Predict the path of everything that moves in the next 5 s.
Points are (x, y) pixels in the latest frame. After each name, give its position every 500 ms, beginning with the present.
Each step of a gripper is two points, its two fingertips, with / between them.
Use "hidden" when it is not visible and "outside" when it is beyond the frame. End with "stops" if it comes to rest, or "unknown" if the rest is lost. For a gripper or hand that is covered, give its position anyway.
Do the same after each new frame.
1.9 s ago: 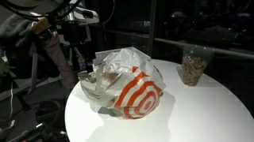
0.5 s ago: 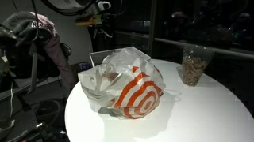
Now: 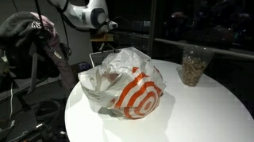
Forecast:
purple checkered cloth: hidden hidden hidden hidden hidden hidden hidden (117, 32) (114, 24) (107, 19) (103, 20)
gripper: (115, 52)/(103, 52) (125, 60)/(114, 61) (123, 64)/(112, 65) (121, 65)/(116, 65) (119, 64)/(119, 64) (119, 53)/(118, 53) (119, 31)/(118, 31) (118, 7)/(117, 7) outside outside outside

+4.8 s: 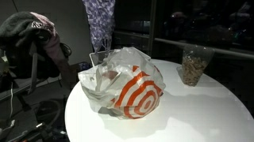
purple checkered cloth: (100, 19) (107, 22) (115, 24) (105, 34) (104, 40) (106, 46) (108, 55) (109, 67) (108, 80) (109, 86) (112, 86)
gripper: outside outside outside outside outside outside (111, 24)/(110, 25) (110, 44)/(109, 44) (105, 71)/(104, 71) (113, 75)/(112, 75) (120, 86)/(120, 85)

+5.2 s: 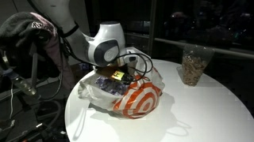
purple checkered cloth: (112, 86) (122, 83) (121, 83) (119, 83) stops
gripper: (125, 87)/(124, 87) (143, 75)/(142, 74) (138, 68)/(131, 68) (123, 47)/(111, 48) (110, 38)/(99, 38) (114, 47)/(104, 46) (118, 57)/(108, 56) (119, 63)/(111, 63) (116, 62)/(114, 62) (117, 50)/(117, 50) (114, 34)/(114, 34)

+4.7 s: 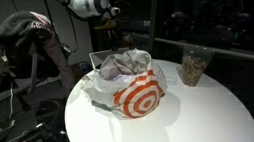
brown plush animal: (123, 45) (121, 37) (117, 31) (110, 41) (108, 58) (113, 71) (118, 78) (116, 80) (114, 81) stops
gripper: (116, 41)/(116, 41) (112, 30)/(112, 30) (108, 26)/(108, 26) (98, 38)/(98, 38) (96, 54)/(96, 54) (103, 67)/(102, 66) (123, 77)/(122, 77) (132, 81)/(127, 78) (137, 65)/(126, 60) (125, 48)/(114, 46) (111, 46)/(100, 45)

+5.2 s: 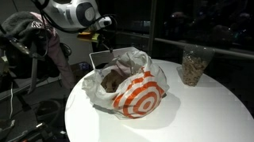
orange plush vegetable with green leaves: hidden hidden hidden hidden hidden (114, 56) (114, 49) (113, 40) (113, 45) (109, 68) (121, 79)
gripper: (111, 52)/(101, 50) (114, 64)/(104, 62) (112, 69)/(103, 67) (113, 73)/(104, 71) (112, 74)/(108, 73) (113, 67)/(111, 67) (119, 47)/(117, 47) (116, 34)/(113, 34) (118, 41)/(116, 40) (113, 64)/(111, 62) (125, 79)/(123, 77)

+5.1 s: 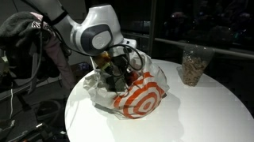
gripper: (128, 80)/(126, 78) (135, 84)/(128, 78) (127, 68)/(118, 62) (118, 48)/(108, 45) (121, 48)/(111, 46) (128, 57)/(119, 55) (131, 65)/(122, 64) (130, 70)/(126, 69) (128, 60)/(127, 60) (126, 48)/(125, 48) (123, 35)/(122, 35)

